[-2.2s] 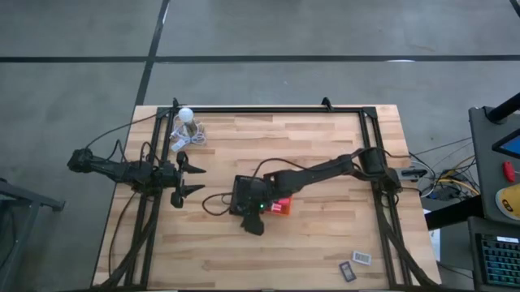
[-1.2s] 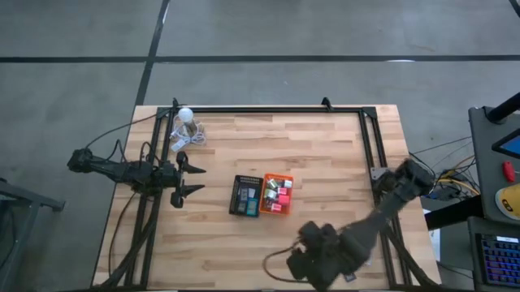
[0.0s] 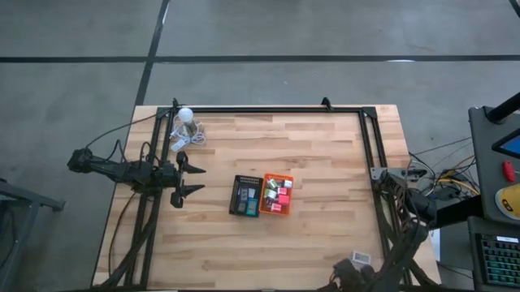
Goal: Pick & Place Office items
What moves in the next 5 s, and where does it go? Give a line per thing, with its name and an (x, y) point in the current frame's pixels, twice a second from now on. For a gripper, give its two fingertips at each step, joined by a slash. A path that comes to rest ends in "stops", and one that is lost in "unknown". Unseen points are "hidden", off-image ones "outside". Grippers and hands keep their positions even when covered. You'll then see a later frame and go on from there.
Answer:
robot's right gripper: (332, 286)/(343, 280) (344, 282)/(356, 277) (345, 277)/(356, 272) (342, 276)/(354, 272) (342, 275)/(353, 271) (343, 276)/(350, 273) (342, 278)/(349, 275) (328, 271)/(336, 266) (295, 237)/(301, 230) (264, 208)/(269, 201) (254, 195)/(258, 187)

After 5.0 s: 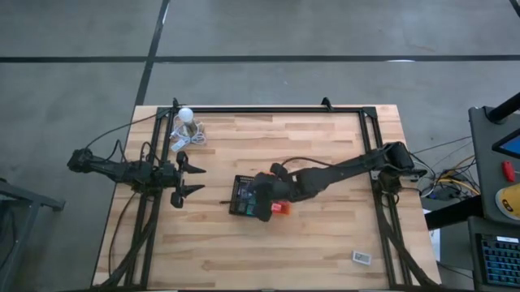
dark blue stamp pad: (249, 193) (247, 196) hidden hidden hidden hidden hidden (249, 204) stops
robot's right gripper: (254, 195)/(258, 187) (248, 197)/(251, 188) (246, 202)/(249, 194) (245, 203)/(248, 195) (243, 205)/(248, 193) (242, 208)/(246, 196) (248, 202)/(252, 190) (297, 227)/(306, 218) (331, 253)/(340, 243) (351, 269)/(357, 257) (362, 274)/(364, 261)

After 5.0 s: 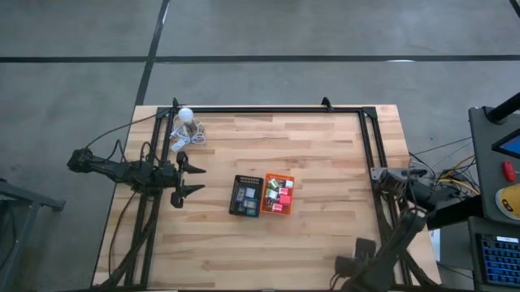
robot's right gripper: (362, 274)/(364, 261) (361, 274)/(363, 260) (355, 269)/(361, 256) (360, 269)/(366, 257) (360, 265)/(366, 254) (359, 265)/(362, 253) stops

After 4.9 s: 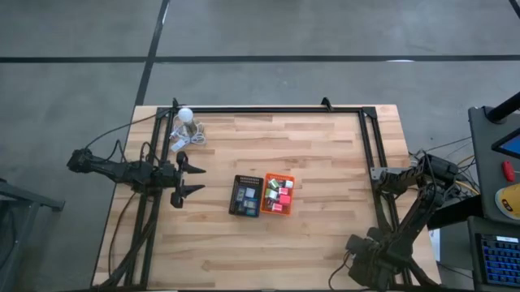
white stamp pad: hidden hidden (335, 251) (314, 230) (288, 204) (262, 178) (254, 186) (249, 192) (250, 192) (250, 192) hidden
robot's right gripper: (357, 261)/(360, 254) (355, 266)/(360, 259) (337, 260)/(341, 252) (308, 229)/(313, 220) (281, 197)/(287, 189) (256, 183)/(261, 174) (246, 186)/(250, 178) (244, 194)/(247, 187) stops

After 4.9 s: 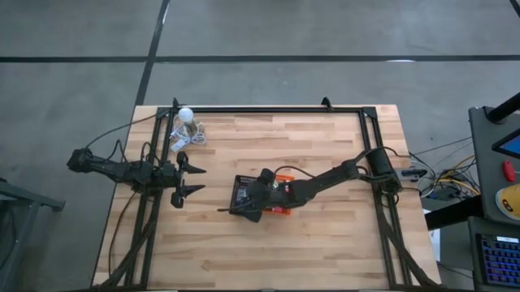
robot's right gripper: (242, 197)/(248, 185) (238, 195)/(243, 182) (244, 201)/(247, 185) (263, 201)/(265, 185) (297, 193)/(299, 178) (314, 186)/(317, 173) (317, 181)/(321, 169) (331, 179)/(338, 169) (331, 203)/(331, 189) (329, 212)/(325, 196) (326, 201)/(324, 185)

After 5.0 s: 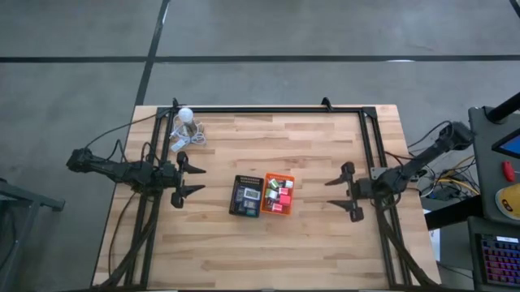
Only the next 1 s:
robot's right gripper: (326, 201)/(324, 185) (335, 197)/(332, 181) (337, 199)/(334, 183)

